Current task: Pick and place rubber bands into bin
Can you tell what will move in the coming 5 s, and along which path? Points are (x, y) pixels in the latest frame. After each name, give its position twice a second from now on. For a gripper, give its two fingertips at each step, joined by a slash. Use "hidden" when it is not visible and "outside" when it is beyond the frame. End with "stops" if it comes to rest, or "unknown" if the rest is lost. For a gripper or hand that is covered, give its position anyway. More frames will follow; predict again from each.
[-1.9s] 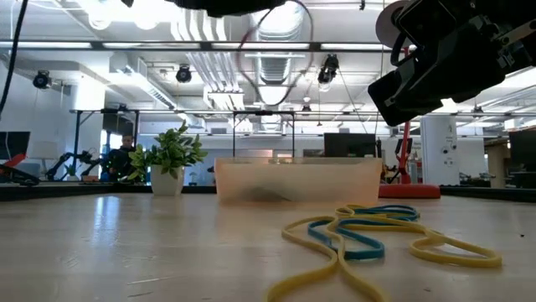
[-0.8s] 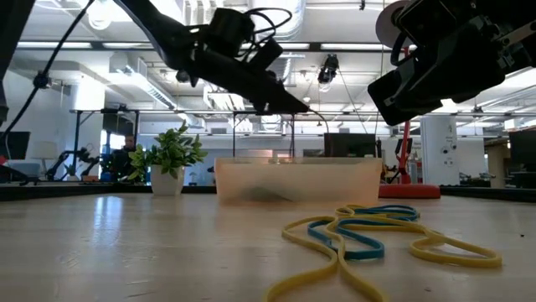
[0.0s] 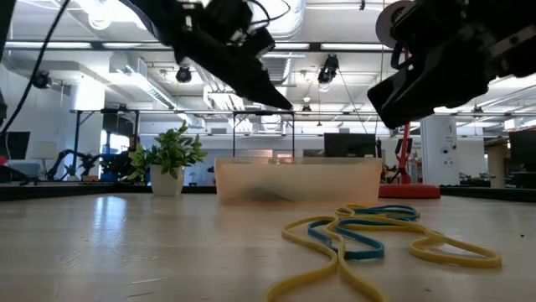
yellow rubber band: (373, 212) (373, 212) (373, 212) (373, 212) (375, 211) (365, 185) (381, 160) (396, 134) (441, 155) (446, 193) (451, 224)
blue rubber band: (386, 213) (386, 213) (386, 213) (386, 213) (385, 215) (383, 216) (392, 175) (400, 134) (420, 155) (436, 196) (448, 229)
robot's left gripper: (287, 107)/(287, 107) (235, 33)/(227, 26) (212, 24)/(203, 16) (210, 26)/(201, 18) (211, 22)/(203, 13) (210, 26)/(201, 18) (209, 36)/(199, 30) (215, 54)/(205, 49) (216, 50)/(207, 45) (218, 45)/(210, 39) (218, 45)/(210, 39)
robot's right gripper: (394, 112)/(385, 116) (379, 155)/(372, 157) (384, 190)/(380, 190) (390, 213)/(385, 211) (387, 212)/(387, 212) (368, 164)/(368, 164) (367, 86)/(367, 86) (377, 48)/(377, 48) (400, 64)/(400, 64) (398, 137)/(397, 137) (404, 133)/(391, 137)

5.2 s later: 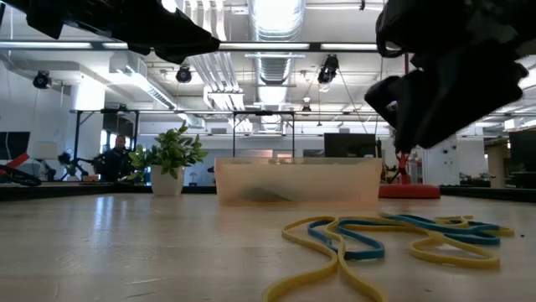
yellow rubber band: (451, 224) (451, 224) (451, 224) (450, 224) (450, 223) (410, 180) (343, 122) (306, 105) (293, 138) (308, 160) hidden
robot's left gripper: (218, 45)/(210, 39) (218, 47)/(210, 42) (221, 66)/(213, 63) stops
robot's right gripper: (419, 146)/(402, 149) (460, 205)/(448, 205) (463, 235)/(439, 230) (463, 241)/(447, 238) (444, 226)/(444, 226) (374, 143)/(374, 143) (324, 54)/(324, 54) (299, 40)/(299, 40) (302, 96)/(302, 96) (314, 129)/(314, 129) (317, 140)/(316, 138)

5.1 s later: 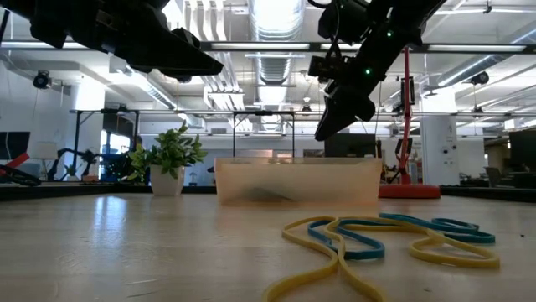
blue rubber band: (441, 228) (441, 228) (441, 228) (441, 228) (441, 228) (435, 222) (405, 181) (338, 99) (334, 96) (348, 124) (347, 131)
robot's left gripper: (221, 69)/(212, 65) (220, 71)/(212, 67) (219, 73)/(211, 69) (219, 72)/(211, 68) (219, 73)/(211, 68) (216, 79)/(208, 75) stops
robot's right gripper: (317, 140)/(317, 138) (338, 137)/(329, 140) (400, 157)/(383, 162) (391, 194)/(377, 195) (390, 217)/(382, 217) (381, 212)/(381, 212) (364, 129)/(364, 129) (344, 36)/(344, 36) (331, 40)/(331, 40) (335, 77)/(335, 77) (336, 88)/(336, 88)

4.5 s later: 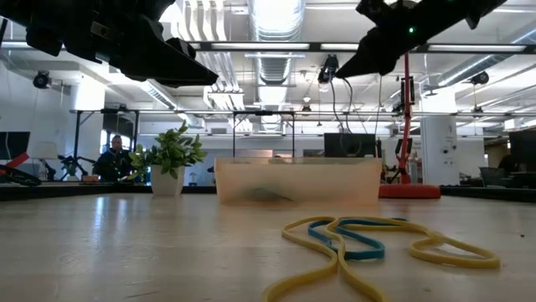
blue rubber band: (348, 124) (347, 131) (343, 138) (320, 147) hidden hidden hidden hidden hidden hidden hidden
robot's left gripper: (216, 80)/(207, 76) (216, 80)/(207, 76) (220, 69)/(212, 64) (221, 66)/(213, 60) (218, 71)/(210, 66) (212, 56)/(198, 47) (255, 130)/(238, 127) (310, 176)/(298, 177) (314, 212)/(304, 216) (306, 224)/(298, 228) (301, 227)/(301, 227)
robot's right gripper: (335, 77)/(335, 77) (336, 88)/(336, 88) (336, 89)/(336, 89) (317, 113)/(317, 113) (301, 122)/(304, 121) (308, 84)/(309, 82) (359, 59)/(350, 64) (415, 32)/(398, 41) (417, 30)/(404, 37) stops

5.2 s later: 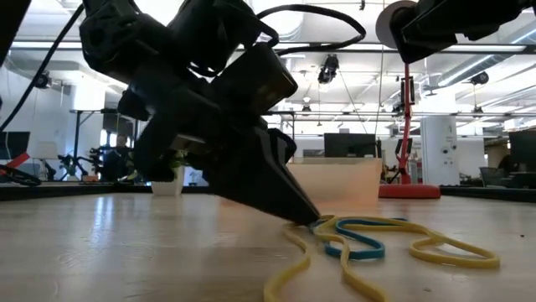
yellow rubber band: (321, 259) (325, 214) (307, 117) (281, 111) (269, 128) (276, 137) hidden hidden hidden hidden hidden
robot's left gripper: (308, 218)/(308, 218) (326, 134)/(326, 134) (305, 64)/(305, 64) (283, 48)/(283, 48) (273, 84)/(273, 84) (275, 96)/(275, 96) (281, 86)/(280, 85) (280, 76)/(270, 71) (304, 205)/(293, 211) (307, 190)/(304, 185) (310, 202)/(312, 199)
robot's right gripper: (415, 32)/(406, 38) (419, 42)/(410, 47) (420, 46)/(411, 50) (417, 49)/(409, 53) (419, 54)/(410, 58) (419, 56)/(411, 60) (419, 56)/(411, 60) (416, 61)/(408, 64) (416, 62)/(408, 65) (417, 65)/(410, 68) (420, 68)/(412, 71)

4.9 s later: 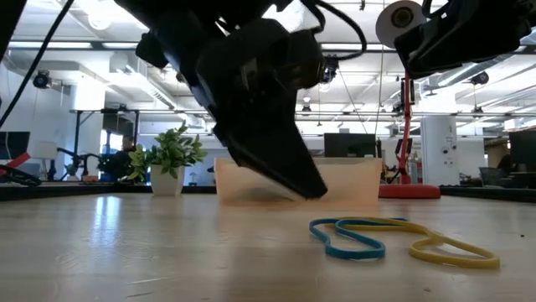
blue rubber band: (352, 236) (352, 236) (349, 234) (337, 229) (330, 226) (328, 227) (328, 227) (328, 226) (306, 220) (282, 201) (267, 168)
yellow rubber band: (425, 242) (425, 242) (423, 241) (421, 240) (420, 240) (420, 240) (420, 240) (420, 240) (389, 232) (351, 219) (330, 216)
robot's left gripper: (312, 194)/(315, 191) (321, 220)/(325, 219) (301, 239)/(302, 240) (293, 229)/(293, 229) (289, 206)/(289, 206) (296, 204)/(298, 206) (315, 220)/(317, 226) (299, 235)/(299, 236) (292, 215)/(292, 215) (263, 179)/(263, 179) (263, 116)/(263, 116)

